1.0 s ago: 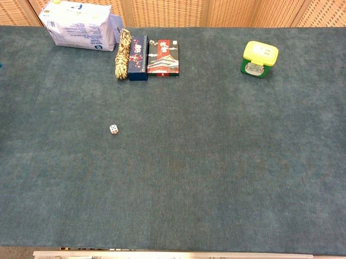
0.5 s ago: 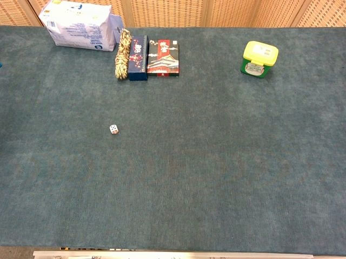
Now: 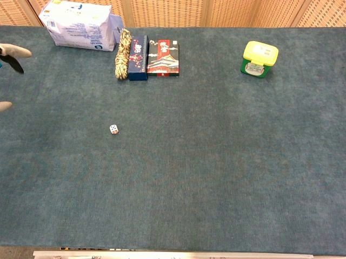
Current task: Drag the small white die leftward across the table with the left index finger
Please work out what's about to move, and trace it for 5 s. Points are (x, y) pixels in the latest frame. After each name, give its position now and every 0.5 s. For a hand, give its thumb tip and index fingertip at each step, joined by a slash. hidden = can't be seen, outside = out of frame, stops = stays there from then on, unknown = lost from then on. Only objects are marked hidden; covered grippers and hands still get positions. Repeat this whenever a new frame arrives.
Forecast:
small white die: (114, 129) (114, 129) (114, 129) (114, 129) (114, 129) (114, 129) (114, 129) (114, 129) (110, 130) (106, 130) (103, 132)
left robot hand: (12, 104)/(31, 54) (42, 118)/(79, 93) (54, 110)/(92, 110) (75, 115)/(110, 113) (87, 120)/(119, 119) (95, 124)/(123, 125) (98, 126)/(125, 127) (99, 125)/(125, 127) (92, 127)/(117, 128) (88, 125)/(112, 128) (80, 126)/(105, 129)

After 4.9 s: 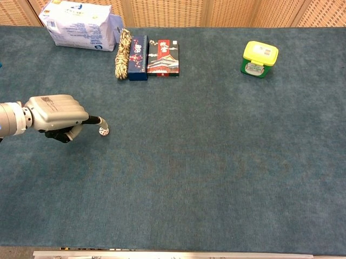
small white die: (104, 131) (101, 133) (101, 133) (101, 133) (101, 133) (99, 133) (97, 131) (96, 128) stops
left robot hand: (82, 126)/(106, 128) (74, 126)/(99, 129) (78, 130)/(103, 134) (82, 134)/(107, 137) (83, 135)/(108, 139) (80, 135)/(104, 139) (75, 133)/(99, 136) (74, 129)/(99, 132) (72, 126)/(97, 129) (59, 124)/(90, 124) (43, 125)/(69, 129)

